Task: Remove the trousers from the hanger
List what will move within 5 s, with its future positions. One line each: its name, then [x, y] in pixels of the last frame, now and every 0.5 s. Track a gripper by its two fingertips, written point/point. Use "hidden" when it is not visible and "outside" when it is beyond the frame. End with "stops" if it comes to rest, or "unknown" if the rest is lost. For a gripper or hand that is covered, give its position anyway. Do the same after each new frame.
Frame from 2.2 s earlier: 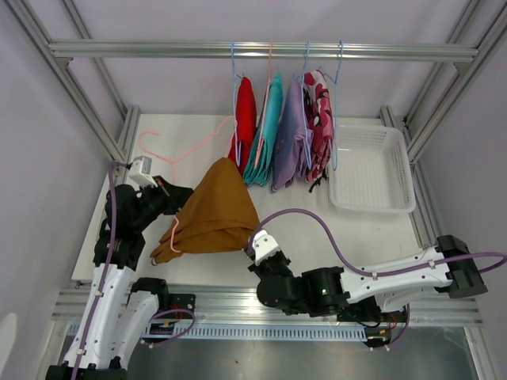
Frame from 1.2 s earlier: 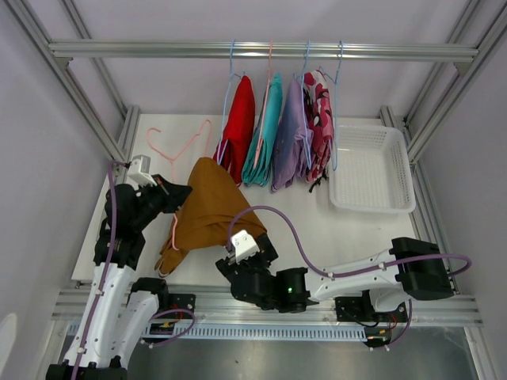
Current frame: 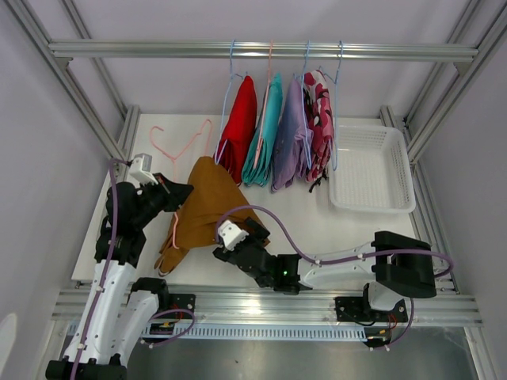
brown trousers: [208, 213] [204, 210] [209, 211] [213, 204] [208, 194] [214, 224] [257, 240] [337, 167] [391, 141] [406, 188] [383, 187]
pink wire hanger: [181, 173] [181, 171] [187, 169] [191, 164] [186, 162] [178, 177] [175, 180] [176, 179] [179, 177] [182, 176] [184, 176]
left gripper: [194, 186]/[191, 192] [195, 185]/[192, 191] [196, 186]/[193, 192] [195, 186]/[192, 192] [188, 186]/[185, 192] [182, 190]/[179, 196] [180, 190]/[177, 195] [182, 188]/[179, 194] [185, 187]/[182, 193] [188, 186]/[186, 192] [191, 186]/[188, 192]
right gripper: [214, 252]/[250, 218] [223, 239]/[236, 227] [220, 232]/[228, 225] [215, 221]/[222, 216] [213, 204]/[221, 200] [226, 202]/[234, 199] [261, 204]/[269, 200] [358, 133]/[365, 130] [414, 114]/[421, 111] [405, 167]/[412, 164] [388, 167]/[395, 165]

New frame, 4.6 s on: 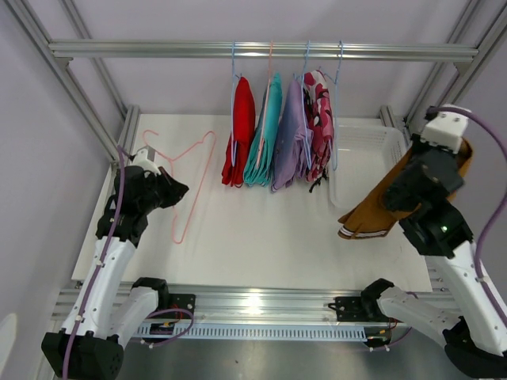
brown trousers: [408, 194] [379, 186] [379, 188] [371, 182] [364, 177] [361, 172] [362, 168] [365, 168] [366, 171] [368, 174] [369, 176]
right gripper: [404, 174]/[411, 171] [386, 166]/[392, 164] [383, 162]/[390, 158] [380, 150]/[386, 146] [374, 141]/[380, 138] [370, 136]/[375, 134] [366, 133]/[373, 134] [364, 125]/[379, 139] [366, 128]/[383, 145] [368, 136]/[385, 152] [371, 144]/[386, 158]

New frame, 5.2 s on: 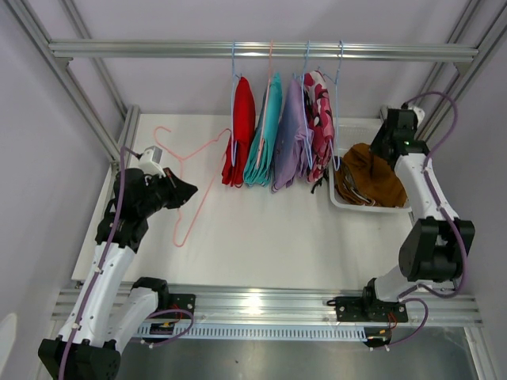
pink wire hanger: [191, 176] [191, 176] [191, 176] [191, 176] [191, 176] [191, 176] [191, 176] [190, 176] [188, 174] [171, 173] [162, 158]
left gripper: [198, 187]/[195, 192] [198, 187]/[195, 192] [198, 187]/[195, 192] [198, 187]/[195, 192] [198, 187]/[195, 192] [198, 187]/[195, 192] [198, 187]/[195, 192] [197, 187]/[194, 192] [195, 186]/[191, 192] [177, 198]/[178, 202] [166, 190]/[170, 191]
right gripper: [372, 147]/[387, 161] [372, 174]/[387, 184] [374, 172]/[387, 181] [366, 166]/[381, 176] [352, 181]/[371, 191] [350, 175]/[373, 188] [366, 160]/[383, 171] [365, 172]/[377, 181] [361, 171]/[374, 181] [335, 196]/[350, 205] [311, 217]/[326, 226]

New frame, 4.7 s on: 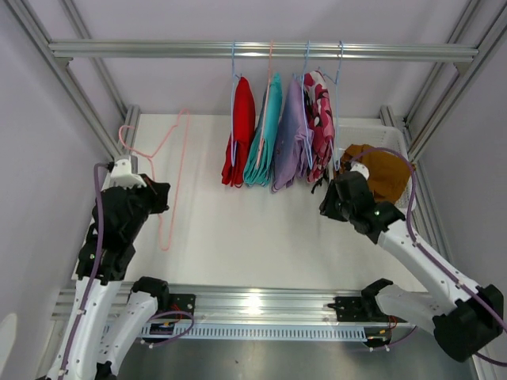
pink wire hanger: [162, 172] [162, 145] [162, 118] [161, 93] [160, 94] [159, 97] [158, 100] stops
left gripper: [166, 206]/[170, 207] [166, 175]/[170, 176] [166, 144]/[170, 145] [165, 116]/[169, 117] [164, 113]/[168, 114] [163, 124]/[171, 124] [161, 141]/[174, 139] [157, 154]/[179, 154] [162, 143]/[189, 156] [204, 119]/[231, 140] [228, 113]/[246, 120]
right gripper: [320, 211]/[336, 219] [303, 223]/[318, 232] [285, 235]/[299, 245] [269, 247]/[282, 256] [264, 247]/[277, 255] [261, 246]/[275, 254] [259, 246]/[273, 253] [255, 246]/[269, 252] [247, 245]/[263, 249] [240, 245]/[257, 247] [237, 244]/[255, 245]

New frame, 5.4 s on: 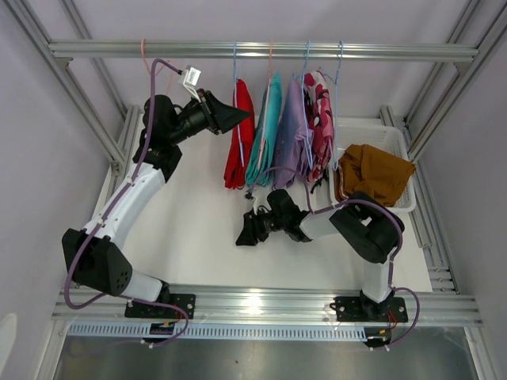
red trousers: [241, 136] [242, 139] [240, 139] [228, 127] [198, 170] [199, 176] [216, 195] [217, 202] [215, 200] [216, 198] [217, 195]
blue wire hanger: [238, 104] [240, 105] [240, 102] [220, 94] [198, 148] [192, 167] [203, 177] [205, 182] stops
left gripper: [246, 112]/[249, 116] [246, 110]/[248, 113] [246, 104]/[247, 107] [226, 101]/[227, 105] [209, 155]/[210, 158] [194, 174]/[193, 178] [190, 180]/[189, 184] [191, 186]/[190, 190] stops
right gripper: [236, 244]/[254, 245] [235, 244]/[254, 245] [235, 244]/[253, 245] [234, 244]/[253, 245] [229, 257]/[247, 257] [233, 262]/[249, 271] [217, 244]/[234, 266] [199, 236]/[224, 245] [196, 229]/[232, 212] [200, 224]/[227, 213] [204, 220]/[222, 214]

